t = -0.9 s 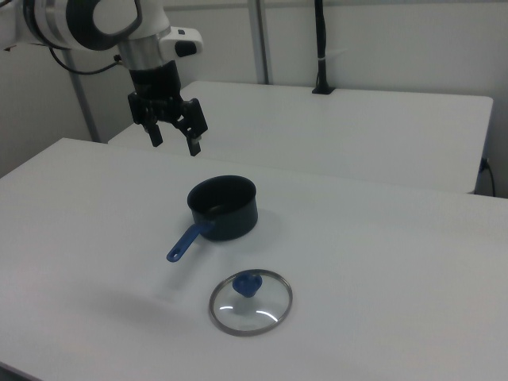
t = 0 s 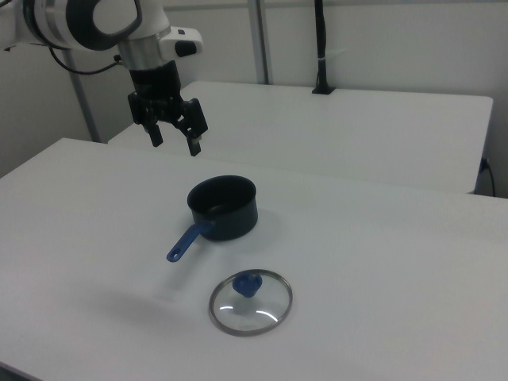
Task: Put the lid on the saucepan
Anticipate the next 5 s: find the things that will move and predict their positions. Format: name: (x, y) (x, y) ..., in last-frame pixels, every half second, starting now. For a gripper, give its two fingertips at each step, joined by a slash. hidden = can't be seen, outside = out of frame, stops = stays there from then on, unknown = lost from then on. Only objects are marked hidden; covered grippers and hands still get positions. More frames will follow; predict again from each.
glass lid with blue knob: (251, 302) (251, 302) (251, 302) (251, 302) (249, 270) (247, 228) (243, 191) (234, 191) (225, 191) stops
gripper: (196, 153)/(161, 145) (226, 178)/(183, 174) (271, 267)/(229, 263) (263, 288)/(229, 275) (253, 290)/(230, 280) (277, 233)/(253, 225) (247, 179)/(226, 172) (226, 173)/(208, 166) (228, 185)/(211, 177) (234, 177)/(209, 167) (211, 131)/(182, 117)

